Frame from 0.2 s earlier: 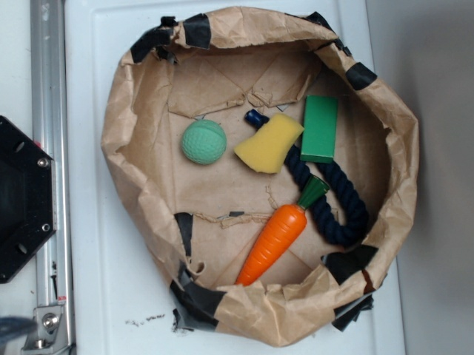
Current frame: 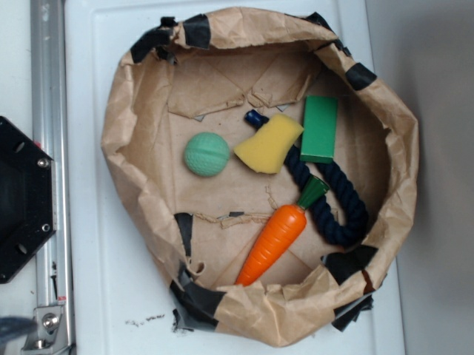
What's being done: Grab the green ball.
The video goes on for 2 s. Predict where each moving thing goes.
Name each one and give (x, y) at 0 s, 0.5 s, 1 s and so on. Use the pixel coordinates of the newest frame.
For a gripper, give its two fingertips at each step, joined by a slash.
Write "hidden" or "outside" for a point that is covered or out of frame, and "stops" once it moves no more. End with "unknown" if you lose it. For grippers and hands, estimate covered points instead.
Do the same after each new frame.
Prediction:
robot's right gripper: outside (82, 84)/(100, 199) (216, 81)/(234, 172) (238, 90)/(252, 168) (199, 127)/(205, 189)

